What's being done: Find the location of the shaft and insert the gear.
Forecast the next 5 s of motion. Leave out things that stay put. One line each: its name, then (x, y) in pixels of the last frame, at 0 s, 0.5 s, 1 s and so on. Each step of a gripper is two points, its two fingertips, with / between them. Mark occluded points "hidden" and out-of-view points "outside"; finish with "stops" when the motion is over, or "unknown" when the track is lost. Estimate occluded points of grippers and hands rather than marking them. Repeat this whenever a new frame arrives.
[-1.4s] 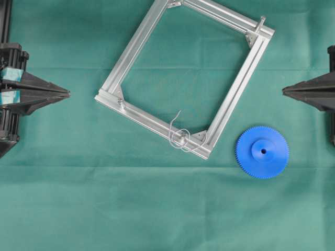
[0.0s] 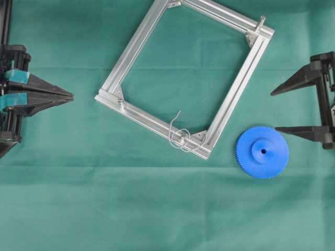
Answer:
blue plastic gear: (262, 152) (262, 152) (262, 152) (262, 152) (262, 152) (262, 152) (262, 152) (263, 152) (264, 151) (260, 145) (239, 143)
robot's left gripper: (53, 88)/(53, 89) (54, 79)/(54, 80) stops
robot's right gripper: (267, 135)/(263, 93) (264, 156)/(263, 118) (260, 162)/(262, 127) (256, 167)/(260, 133) (253, 169)/(256, 136) (252, 170)/(256, 137) (253, 167)/(255, 142) (254, 166)/(257, 142) (253, 166)/(256, 139) (250, 160)/(254, 131) (222, 160)/(227, 131)

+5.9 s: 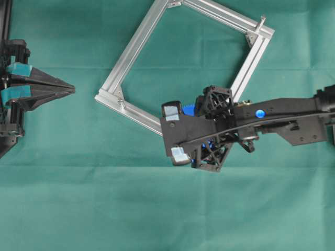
blue plastic gear: (194, 134) (188, 137) (182, 140) (177, 143) (178, 139) (179, 136) (181, 132) (182, 133) (184, 134) (184, 134) (192, 139)
robot's right gripper: (179, 148)/(188, 121) (179, 152)/(188, 125) (171, 155)/(179, 129) (161, 158)/(168, 131) (164, 146)/(170, 119) (175, 140)/(182, 114) (172, 148)/(178, 121) (174, 151)/(180, 124) (175, 152)/(181, 125) (176, 153)/(182, 127) (182, 157)/(188, 131)

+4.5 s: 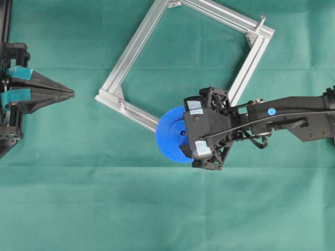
blue plastic gear: (184, 134) (193, 140) stops
robot's right gripper: (176, 153)/(182, 127) (182, 157)/(188, 131) (182, 157)/(188, 131) (182, 157)/(188, 131) (182, 157)/(187, 131) (181, 164)/(188, 129) (181, 163)/(188, 130) (180, 161)/(185, 127) (180, 154)/(184, 116) (183, 153)/(187, 116) (205, 151)/(208, 113)

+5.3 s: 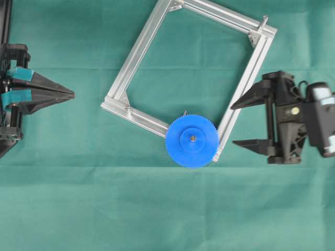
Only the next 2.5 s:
robot's right gripper: (225, 147)/(227, 109) (239, 145)/(239, 107) (248, 146)/(246, 108) (256, 137)/(255, 101) stops

